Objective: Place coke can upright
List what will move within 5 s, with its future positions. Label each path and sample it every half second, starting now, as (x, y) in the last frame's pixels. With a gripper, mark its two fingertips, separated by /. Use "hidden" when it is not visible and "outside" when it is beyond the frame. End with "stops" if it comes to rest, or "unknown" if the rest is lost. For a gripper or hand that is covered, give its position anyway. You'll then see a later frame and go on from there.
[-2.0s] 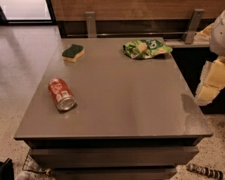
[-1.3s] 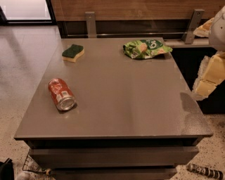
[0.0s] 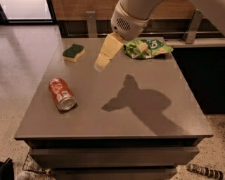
red coke can: (62, 95) (62, 95) (62, 95) (62, 95) (62, 95) (62, 95) (62, 95) (62, 95) (62, 95) (63, 94) (66, 92)
robot gripper: (99, 69)/(137, 33) (87, 68)/(131, 35) (78, 67)/(123, 41) (70, 68)/(115, 48) (62, 69)/(109, 54) (57, 73)/(106, 61) (52, 78)/(102, 67) (47, 86)/(97, 73) (38, 94)/(90, 81) (47, 99)/(84, 88) (56, 100)/(77, 91)

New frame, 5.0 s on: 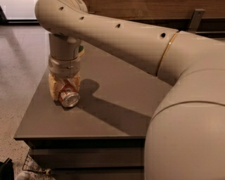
red coke can: (66, 92) (66, 92) (65, 92) (67, 84) (71, 78) (75, 72) (76, 63) (72, 62) (70, 66) (68, 72) (68, 77)
robot gripper: (56, 100)/(77, 91) (56, 100)/(77, 92) (55, 100)/(76, 92) (56, 92)/(78, 83) (61, 86)/(79, 74) (64, 80)/(78, 66) (65, 69)/(77, 56) (62, 69)/(73, 56) (62, 73)/(71, 59) (62, 81)/(69, 64) (61, 86)/(68, 69)

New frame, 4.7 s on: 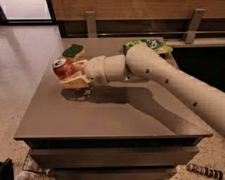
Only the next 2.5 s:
red coke can: (68, 74) (68, 78) (68, 81) stops
robot gripper: (62, 84)/(68, 66) (61, 88)/(68, 70) (60, 91)/(68, 73) (60, 97)/(70, 71) (59, 103)/(72, 69) (59, 107)/(73, 68)

